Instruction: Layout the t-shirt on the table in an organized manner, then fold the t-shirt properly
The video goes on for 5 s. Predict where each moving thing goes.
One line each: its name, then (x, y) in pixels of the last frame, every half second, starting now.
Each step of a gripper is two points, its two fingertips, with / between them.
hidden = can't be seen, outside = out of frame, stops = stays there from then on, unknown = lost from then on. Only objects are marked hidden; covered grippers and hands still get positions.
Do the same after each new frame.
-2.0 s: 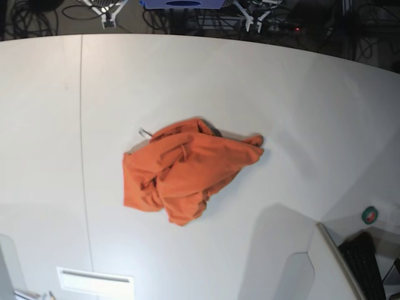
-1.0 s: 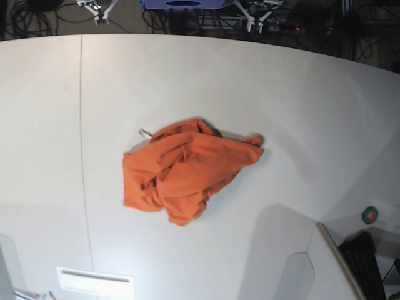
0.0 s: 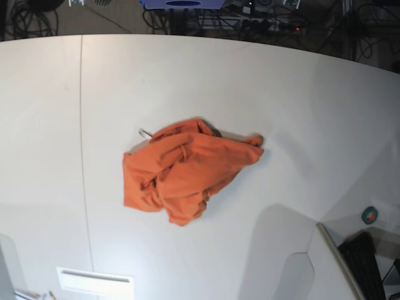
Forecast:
orange t-shirt: (186, 168) (186, 168) (186, 168) (186, 168) (186, 169) (186, 175) (186, 181) (186, 181) (186, 181) (182, 186) (171, 197)
robot's left gripper: outside (293, 42)/(293, 42) (348, 89)/(340, 90) (310, 119)/(280, 119) (252, 131)/(232, 144) (228, 161)/(228, 161) (191, 232)/(190, 233) (195, 238)/(194, 239) (194, 239)/(193, 239) (194, 238)/(193, 239) (192, 283)/(192, 283)
robot's right gripper: outside (83, 57)/(83, 57) (189, 119)/(171, 127) (174, 140)/(154, 148) (122, 132)/(102, 134) (118, 122)/(98, 126) (125, 132)/(113, 133) (143, 157)/(117, 162) (156, 167)/(130, 172) (142, 179)/(138, 179) (103, 218)/(103, 218)

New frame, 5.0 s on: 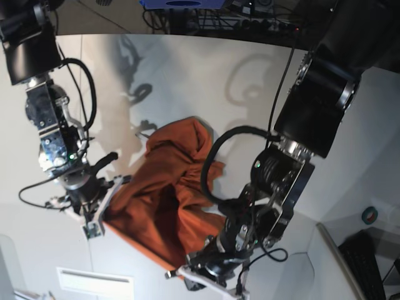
orange t-shirt: (171, 197) (94, 262) (127, 236) (136, 213) (146, 190) (155, 167) stops
robot's left gripper: (192, 283)/(192, 283) outside (215, 224)/(215, 224) (239, 131)/(239, 131) (248, 115)/(247, 115) (268, 106)/(241, 117) (303, 110)/(279, 121) (277, 144)/(241, 134) (242, 172)/(215, 151) (230, 178)/(206, 156) (229, 186)/(204, 165)
robot's right gripper: (103, 218)/(103, 218) outside (77, 201)/(76, 201) (121, 118)/(121, 118) (91, 111)/(78, 110) (80, 113)/(68, 111) (83, 122)/(68, 115) (81, 110)/(70, 102) stops

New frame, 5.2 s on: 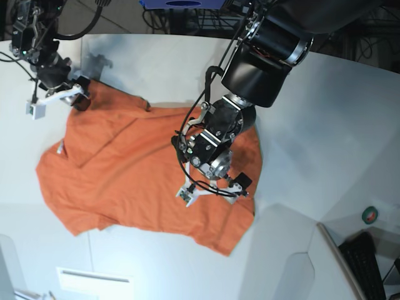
orange t-shirt: (155, 167) (155, 167) (155, 167) (155, 167) (155, 167) (155, 167) (155, 167) (155, 167) (157, 167) (165, 162) (171, 157)
robot's left gripper: (229, 187)/(204, 165) (248, 186)/(221, 167) (244, 184)/(218, 165) (233, 177)/(216, 165) (233, 175)/(217, 163) (227, 169)/(221, 164) (227, 164)/(222, 160) (212, 164)/(211, 163) (260, 168)/(259, 168) (301, 102)/(300, 102) (304, 102)/(303, 102)
robot's right gripper: (81, 111)/(69, 103) (81, 111)/(69, 103) (81, 111)/(69, 103) (81, 111)/(69, 103) (81, 112)/(69, 103) (81, 112)/(69, 103) (81, 112)/(69, 103) (82, 112)/(70, 103) (86, 110)/(75, 103) (76, 109)/(64, 99) (87, 105)/(74, 97)

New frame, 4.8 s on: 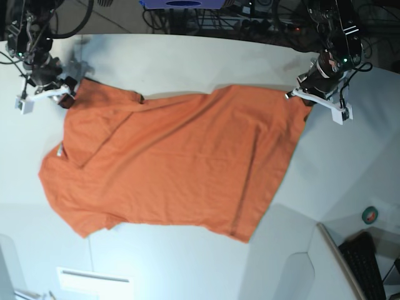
orange t-shirt: (171, 157) (171, 157) (170, 156) (157, 202) (145, 248) (136, 269) (142, 208) (145, 167) (156, 145) (156, 159) (156, 162)
robot's left gripper: (306, 102)/(305, 103) (305, 102)/(304, 103) (303, 112)/(302, 112) (260, 219)/(259, 219) outside outside (268, 166)/(267, 167) (279, 114)/(278, 114) (298, 97)/(297, 97) (300, 138)/(299, 138) (297, 142)/(296, 143)
robot's right gripper: (66, 107)/(55, 97) (89, 105)/(77, 98) (71, 105)/(70, 105) (25, 206)/(25, 206) outside outside (21, 145)/(20, 145) (27, 98)/(27, 98) (33, 87)/(33, 87) (38, 125)/(37, 125) (52, 144)/(51, 143)

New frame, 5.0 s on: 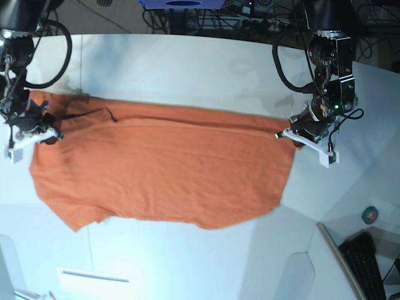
orange t-shirt: (156, 162) (156, 164) (156, 164) (156, 164) (156, 164) (156, 164) (156, 164) (156, 164) (165, 148) (174, 124) (178, 113)
robot's left gripper: (297, 142)/(296, 143) (294, 150)/(293, 151) (292, 159)/(291, 159) (292, 160)/(292, 160) (319, 160)/(289, 173) (307, 120)/(286, 137) (306, 131)/(290, 146) (296, 136)/(295, 137) (306, 118)/(305, 119) (325, 82)/(324, 83) (321, 74)/(321, 74)
robot's right gripper: (52, 144)/(51, 143) (49, 158)/(48, 157) (51, 155)/(51, 155) (56, 155)/(52, 153) (58, 160)/(43, 150) (39, 113)/(33, 96) (40, 102)/(36, 86) (40, 119)/(37, 102) (39, 101)/(38, 100) (41, 77)/(40, 76) (44, 67)/(44, 66)

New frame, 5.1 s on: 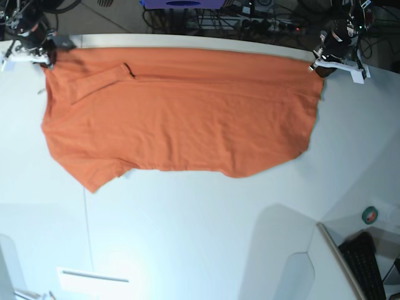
orange t-shirt: (178, 112) (178, 111) (178, 111) (178, 111) (178, 111) (178, 111) (178, 111) (179, 113) (176, 114) (170, 111) (170, 111)
robot's left gripper: (322, 74)/(321, 74) (332, 69)/(315, 81) (382, 70)/(366, 90) (379, 100)/(370, 109) (332, 157)/(332, 157) (306, 181)/(284, 177) (301, 167)/(271, 153) (276, 155)/(274, 154) (259, 135)/(258, 134) (252, 122)/(251, 121) (256, 142)/(240, 119)
robot's right gripper: (45, 65)/(44, 64) (40, 69)/(36, 61) (35, 66)/(31, 58) (16, 63)/(12, 54) (40, 126)/(40, 126) (52, 126)/(52, 126) (52, 126)/(52, 126) (74, 128)/(74, 128) (113, 131)/(112, 131) (111, 122)/(111, 122) (111, 122)/(111, 122)

